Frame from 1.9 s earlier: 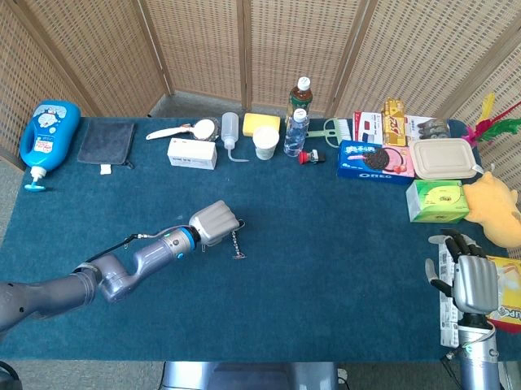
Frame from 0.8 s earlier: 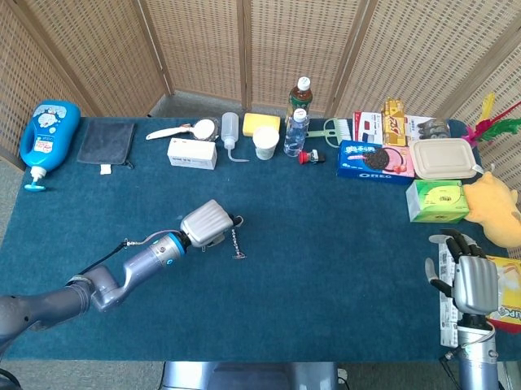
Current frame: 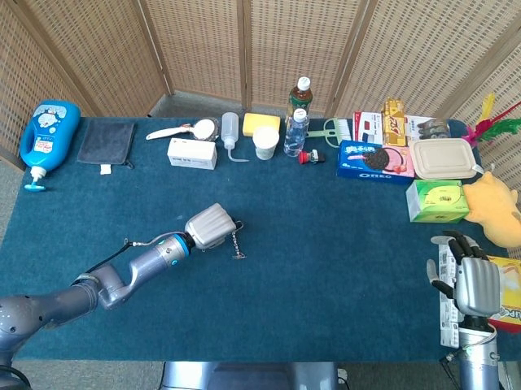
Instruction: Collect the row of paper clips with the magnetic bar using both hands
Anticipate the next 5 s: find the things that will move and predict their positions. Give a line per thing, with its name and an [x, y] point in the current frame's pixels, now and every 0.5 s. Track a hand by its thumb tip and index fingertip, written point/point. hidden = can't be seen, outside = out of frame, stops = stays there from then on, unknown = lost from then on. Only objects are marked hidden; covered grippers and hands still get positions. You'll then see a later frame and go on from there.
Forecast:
robot's left hand: [225, 228] [231, 230] [234, 230] [235, 232] [235, 233] [223, 233] [225, 232] [228, 232] stops

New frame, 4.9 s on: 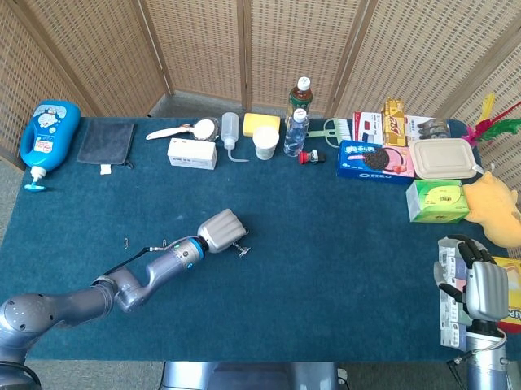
beaded magnetic bar: [234, 244] [230, 240] [225, 232] [198, 236] [189, 240] [195, 241] [196, 242] [196, 241] [179, 236] [155, 233] [155, 238]
metal paper clip: [244, 252] [239, 249] [233, 240] [205, 245] [196, 248] [203, 251] [203, 252] [204, 251] [187, 244] [164, 241] [164, 245]
metal paper clip: hidden [204, 246] [204, 246] [204, 246] [204, 246] [204, 246] [203, 247] [204, 247] [187, 242] [165, 238] [164, 242]
left robot hand: [228, 238]/[240, 234] [224, 234]/[236, 230] [219, 227]/[229, 221] [193, 232]/[202, 226] [185, 235]/[195, 228] [190, 236]/[201, 231] [192, 237]/[202, 232] [192, 236]/[203, 231] [173, 231]/[184, 225] [150, 229]/[160, 223] [149, 234]/[160, 227]
right robot hand: [437, 262]/[438, 242] [436, 261]/[437, 242] [432, 259]/[432, 241] [423, 258]/[422, 239] [423, 260]/[423, 241] [428, 262]/[428, 243] [429, 262]/[429, 243] [430, 262]/[430, 243] [425, 260]/[425, 242] [418, 258]/[418, 241] [419, 259]/[418, 241]

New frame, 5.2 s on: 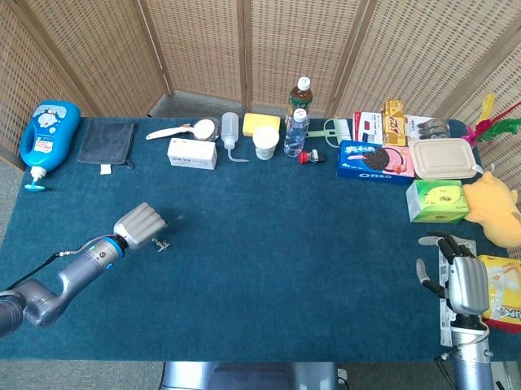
beaded magnetic bar: [155, 240] [156, 241] [157, 236] [131, 234] [116, 237] [116, 238] [120, 232] [122, 222] [120, 208] [128, 208] [132, 212]
metal paper clip: [164, 247] [165, 249] [166, 244] [140, 240] [126, 243] [126, 244] [130, 237] [131, 226] [129, 213] [137, 213] [142, 221]
metal paper clip: [164, 244] [164, 245] [166, 241] [141, 237] [126, 240] [126, 241] [130, 235] [131, 224] [130, 210] [138, 210] [136, 220]
metal paper clip: [164, 245] [164, 245] [167, 241] [141, 238] [126, 240] [127, 242] [131, 237] [132, 226] [131, 212] [139, 212] [140, 226]
metal paper clip: hidden hidden [126, 243] [126, 243] [126, 243] [129, 241] [135, 238] [136, 225] [135, 212] [142, 213] [135, 232]
left robot hand: [149, 236]/[160, 228] [151, 236]/[162, 230] [151, 232]/[162, 225] [125, 231]/[134, 222] [109, 234]/[119, 225] [110, 235]/[120, 226] [113, 229]/[123, 220] [114, 218]/[123, 209] [112, 206]/[120, 196] [120, 205]/[128, 195] [117, 212]/[139, 177]

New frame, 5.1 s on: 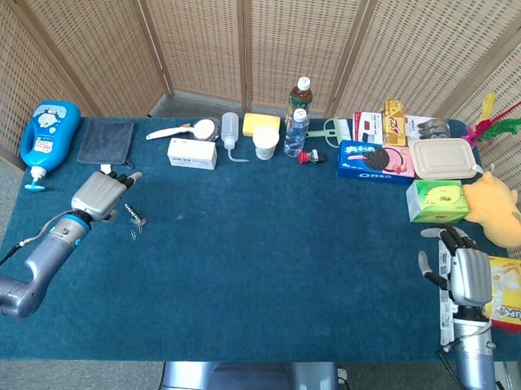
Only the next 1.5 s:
left robot hand: [116, 213]/[141, 174] [97, 232]/[111, 184] [66, 273]/[68, 222] [55, 297]/[50, 245]
right robot hand: [422, 251]/[421, 233] [417, 245]/[417, 221] [409, 248]/[411, 215] [408, 254]/[409, 221]

